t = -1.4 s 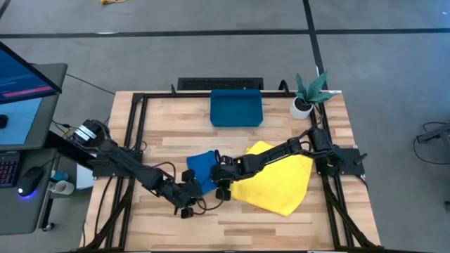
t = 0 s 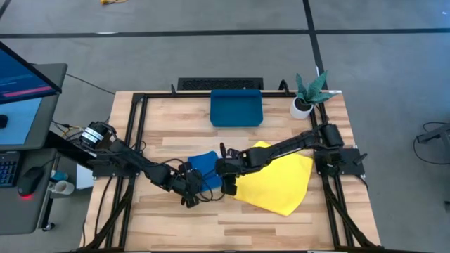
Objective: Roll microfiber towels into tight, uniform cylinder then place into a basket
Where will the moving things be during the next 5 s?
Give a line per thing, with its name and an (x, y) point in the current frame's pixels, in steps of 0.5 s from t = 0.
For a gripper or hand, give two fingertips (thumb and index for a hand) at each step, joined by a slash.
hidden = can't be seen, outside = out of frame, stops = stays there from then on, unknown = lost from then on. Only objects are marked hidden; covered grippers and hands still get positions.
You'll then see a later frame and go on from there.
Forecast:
blue microfiber towel: (206, 172) (206, 172) (206, 172) (206, 172) (206, 172) (206, 172) (206, 172) (209, 174) (210, 190) (210, 198) (210, 195)
robot's left gripper: (199, 185)/(200, 189) (198, 185)/(199, 189) (199, 185)/(199, 189) (199, 185)/(200, 189) (201, 185)/(201, 189) (200, 192)/(199, 196) (202, 187)/(201, 198) (198, 184)/(198, 190) (196, 200)/(196, 200) (190, 213)/(190, 214) (189, 212)/(189, 214)
robot's right gripper: (221, 180)/(222, 172) (222, 197)/(220, 189) (219, 193)/(215, 183) (220, 186)/(218, 177) (220, 182)/(219, 181) (220, 183)/(220, 181) (220, 183)/(220, 181) (221, 189)/(221, 188) (223, 204)/(223, 203) (226, 207)/(226, 206) (223, 204)/(223, 203)

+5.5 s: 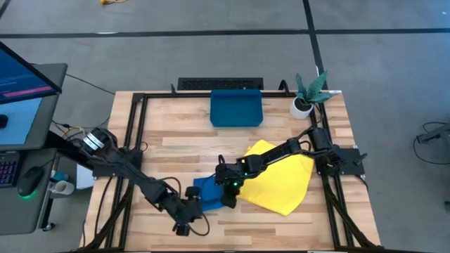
yellow microfiber towel: (273, 179) (273, 178) (274, 177) (274, 177) (274, 177) (275, 176) (276, 176) (281, 172) stops
robot's left gripper: (202, 215)/(202, 218) (205, 201)/(205, 203) (208, 201)/(208, 203) (208, 197)/(208, 199) (205, 194)/(205, 196) stops
robot's right gripper: (223, 203)/(223, 202) (223, 203)/(223, 203) (223, 204)/(223, 203) (223, 204)/(223, 203) (222, 204)/(223, 202) (221, 200)/(222, 196) (233, 186)/(235, 180) (251, 174)/(253, 168) (246, 174)/(248, 168) (238, 199)/(238, 191) (231, 207)/(227, 197)

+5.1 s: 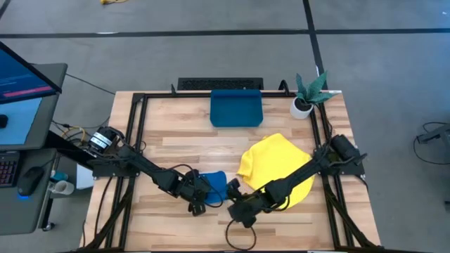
blue microfiber towel: (212, 188) (214, 187) (214, 186) (214, 186) (213, 186) (213, 185) (214, 185) (214, 184) (215, 187) (217, 195) (219, 203)
robot's left gripper: (206, 194)/(207, 195) (207, 193)/(208, 194) (208, 192)/(208, 193) (207, 192)/(207, 194) (204, 200)/(203, 202) (206, 195)/(204, 205) (204, 187)/(203, 196) (205, 189)/(204, 196) (205, 183)/(204, 194) (202, 201)/(202, 202) (198, 208)/(198, 213)
robot's right gripper: (227, 208)/(223, 198) (224, 201)/(220, 192) (227, 199)/(224, 189) (227, 195)/(227, 193) (227, 194)/(227, 192) (227, 194)/(226, 192) (227, 196)/(227, 194) (228, 197)/(227, 195) (228, 197)/(227, 195) (232, 209)/(231, 207) (233, 209)/(234, 208)

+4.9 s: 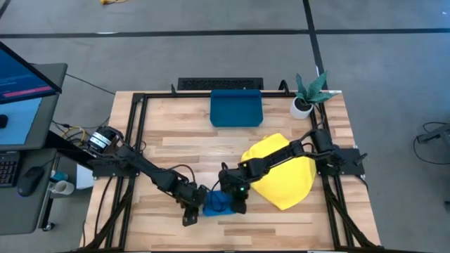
yellow-green container: hidden hidden hidden hidden hidden (425, 73) (436, 112) hidden hidden hidden hidden
hand on the left: outside outside outside outside outside (355, 51)/(351, 54) (371, 107)/(365, 110) (402, 171)/(396, 173) outside outside outside
robot's left gripper: (199, 210)/(199, 215) (200, 212)/(199, 217) (207, 213)/(207, 214) (208, 206)/(208, 206) (205, 205)/(205, 205) stops
robot's right gripper: (234, 211)/(234, 209) (232, 208)/(232, 207) (231, 208)/(232, 207) (230, 208)/(231, 206) (229, 208)/(230, 204) (228, 208)/(229, 203) (228, 207)/(230, 203) (228, 207)/(230, 203) (228, 207)/(229, 202) (229, 206)/(231, 200) (231, 204)/(232, 198)

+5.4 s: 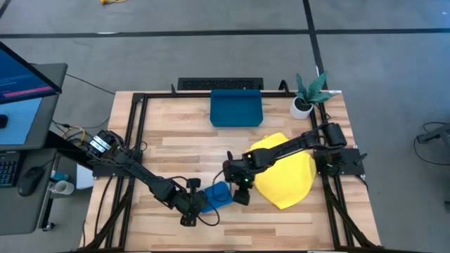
robot's left gripper: (203, 205)/(203, 205) (202, 205)/(202, 205) (202, 205)/(202, 205) (201, 205)/(201, 205) (201, 204)/(201, 204) (202, 206)/(201, 206) (208, 202)/(208, 202) (204, 199)/(204, 199) (202, 198)/(202, 198) stops
robot's right gripper: (238, 202)/(239, 195) (239, 216)/(235, 206) (230, 208)/(227, 198) (226, 206)/(222, 197) (227, 205)/(224, 198) (226, 202)/(226, 200) (226, 201)/(226, 199) (226, 201)/(226, 199) (225, 203)/(225, 196) (235, 193)/(235, 182) (224, 202)/(223, 193)

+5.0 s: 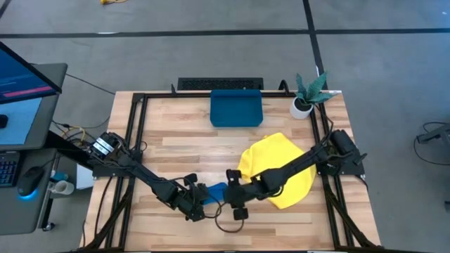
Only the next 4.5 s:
blue microfiber towel: (214, 194) (213, 193) (213, 192) (212, 189) (212, 187) (212, 185) stops
robot's left gripper: (204, 195)/(204, 195) (204, 194)/(204, 195) (204, 194)/(204, 195) (206, 193)/(206, 193) (209, 191)/(209, 191) (209, 183)/(209, 183) stops
robot's right gripper: (224, 202)/(223, 193) (220, 197)/(220, 197) (219, 194)/(219, 193) (221, 187)/(221, 187) (222, 184)/(222, 184) (222, 184)/(222, 184) (222, 184)/(222, 183) (222, 183)/(222, 183) (222, 186)/(222, 183) (221, 192)/(222, 181)

